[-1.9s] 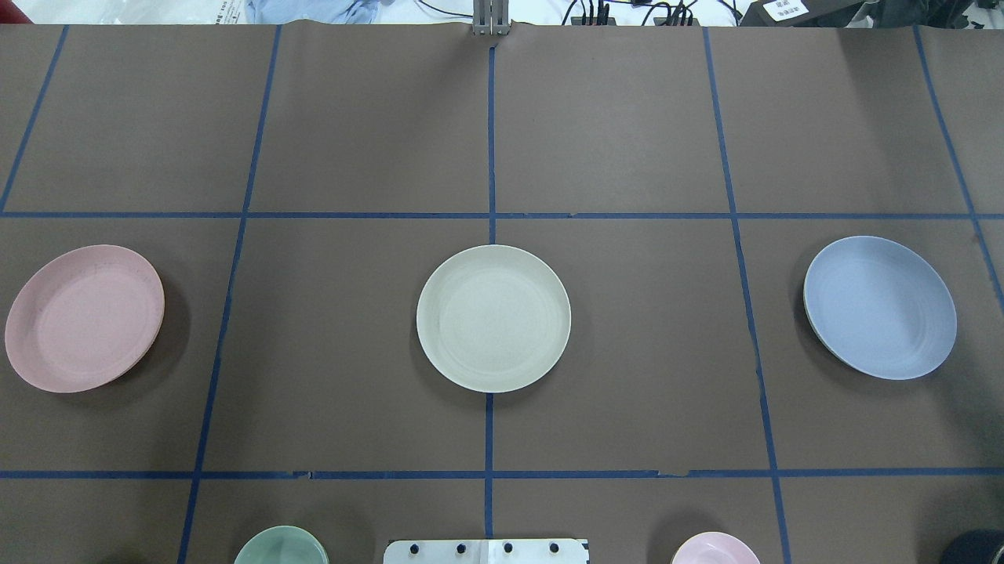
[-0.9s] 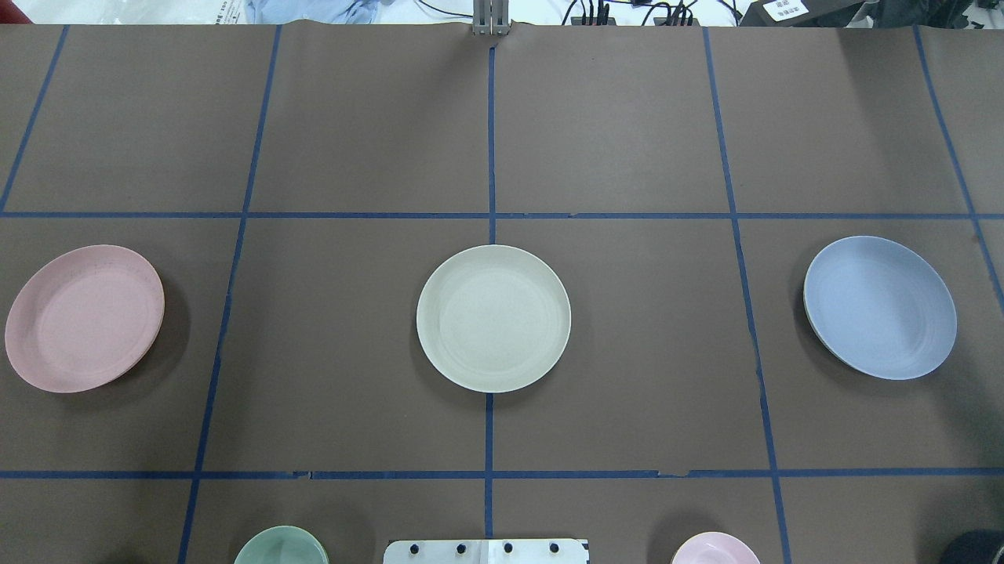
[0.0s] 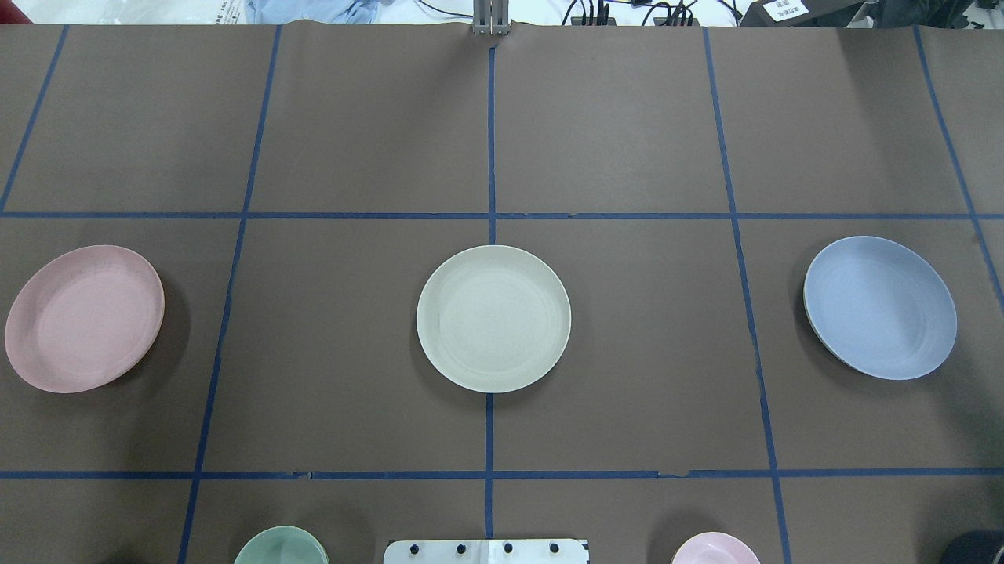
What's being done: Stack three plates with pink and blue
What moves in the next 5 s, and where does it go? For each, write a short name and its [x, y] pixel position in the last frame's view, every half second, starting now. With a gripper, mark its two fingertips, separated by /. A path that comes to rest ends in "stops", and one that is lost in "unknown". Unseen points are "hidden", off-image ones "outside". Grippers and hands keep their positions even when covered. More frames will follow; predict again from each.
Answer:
pink plate: [85, 318] [85, 318] [85, 318] [105, 310] [154, 289] [203, 269] [344, 282] [451, 308] [481, 316] [493, 318] [493, 318]
robot's left gripper: outside outside/[9, 301] outside/[26, 311] [5, 307]/[23, 311] [36, 298]/[38, 298] [112, 264]/[114, 264] [270, 279]/[272, 279] [374, 311]/[376, 311] [408, 319]/[414, 318] [392, 312]/[436, 306] [372, 286]/[425, 277]
robot's right gripper: outside outside outside outside outside outside outside outside outside [970, 257]/outside [935, 280]/[988, 274]

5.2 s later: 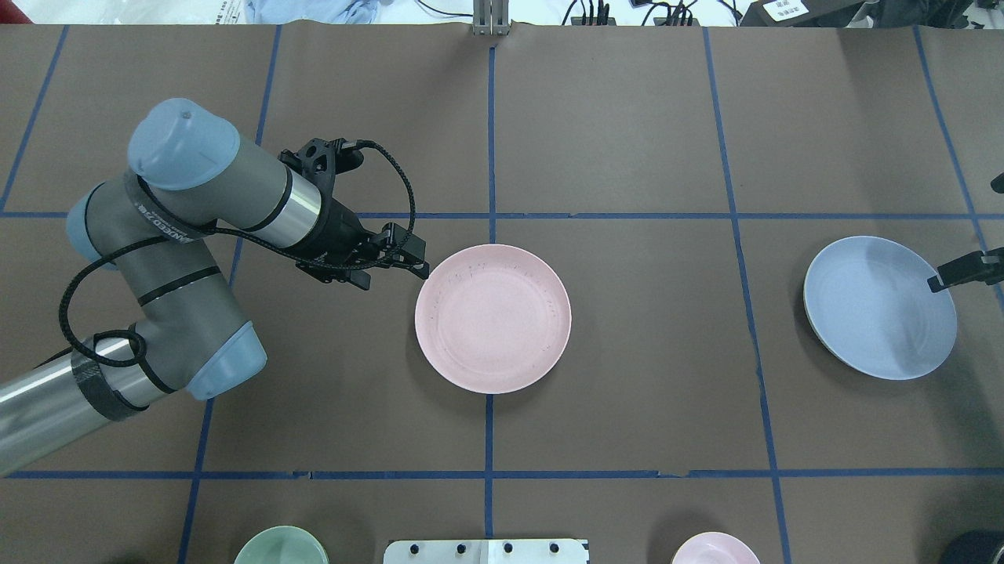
blue plate: [880, 307] [880, 307] [880, 307] [801, 295] [687, 277] [577, 265] [505, 297] [482, 307] [490, 314] stops
robot's left gripper: [370, 282]/[424, 273] [369, 281]/[422, 271] [368, 281]/[422, 271] [365, 274]/[418, 264] [347, 258]/[400, 246] [334, 248]/[387, 234] [333, 247]/[386, 233] [333, 247]/[386, 233] [334, 247]/[386, 233] [319, 249]/[371, 236] [186, 248]/[235, 248]
robot's right gripper: [931, 286]/[981, 279] [919, 296]/[967, 289] [922, 302]/[951, 298] [923, 297]/[927, 297] [829, 261]/[831, 262] [640, 285]/[643, 286] [558, 327]/[560, 328] [553, 329]/[555, 330] [560, 323]/[573, 329] [606, 302]/[654, 326] [764, 273]/[821, 288]

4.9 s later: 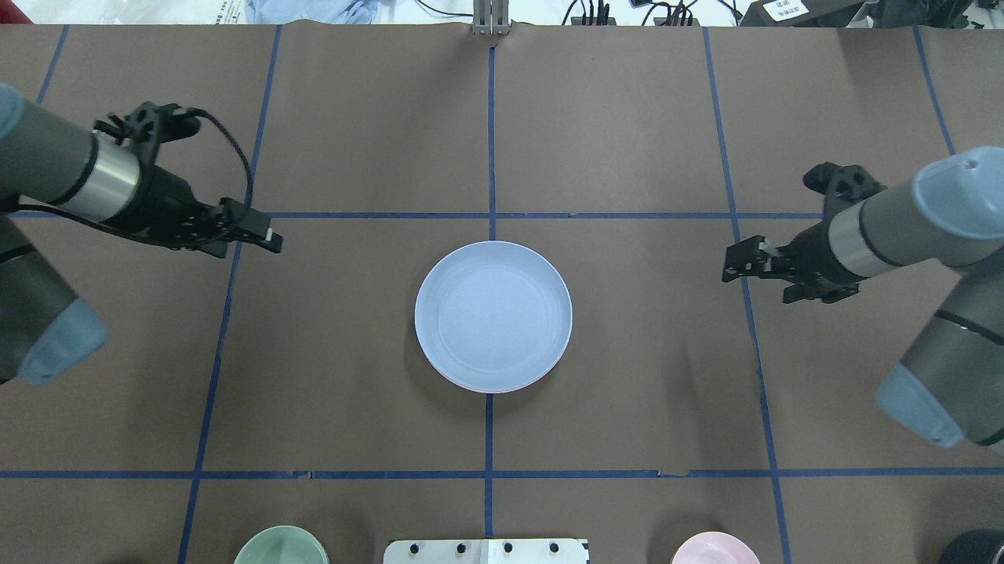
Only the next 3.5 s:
robot's left gripper: [223, 250]/[274, 246] [37, 228]/[85, 245] outside outside outside outside outside outside
robot's right gripper: [728, 276]/[783, 295] [917, 257]/[978, 259] outside outside outside outside outside outside

